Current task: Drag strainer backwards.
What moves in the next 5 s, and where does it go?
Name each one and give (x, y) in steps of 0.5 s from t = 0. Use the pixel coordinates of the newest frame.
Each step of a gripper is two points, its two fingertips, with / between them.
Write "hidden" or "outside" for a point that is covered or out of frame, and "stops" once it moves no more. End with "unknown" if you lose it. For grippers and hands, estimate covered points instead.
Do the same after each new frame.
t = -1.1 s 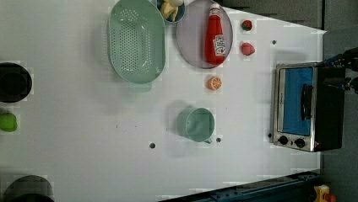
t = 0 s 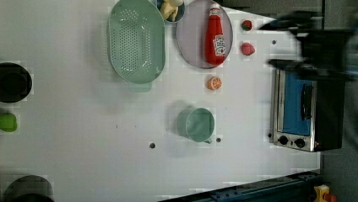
green oval strainer: (137, 41) (137, 41) (137, 41) (137, 41) (135, 48) (137, 61) (137, 78) (138, 92) (139, 109) (139, 125) (137, 139)
black robot gripper: (258, 28)/(267, 62) (209, 34)/(215, 67) (160, 41)/(164, 71) (134, 49)/(136, 78) (133, 57)/(135, 84) (131, 70)/(132, 99) (129, 87)/(131, 116) (127, 101)/(130, 130) (127, 117)/(130, 148) (125, 133)/(128, 164) (124, 147)/(126, 178)

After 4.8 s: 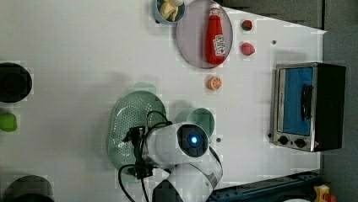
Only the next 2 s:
green oval strainer: (138, 133) (136, 149) (136, 151) (135, 153) (135, 154)
black robot gripper: (123, 141)/(125, 171) (127, 154)/(130, 186) (164, 118)/(167, 152) (201, 82)/(203, 119) (220, 64)/(223, 102)

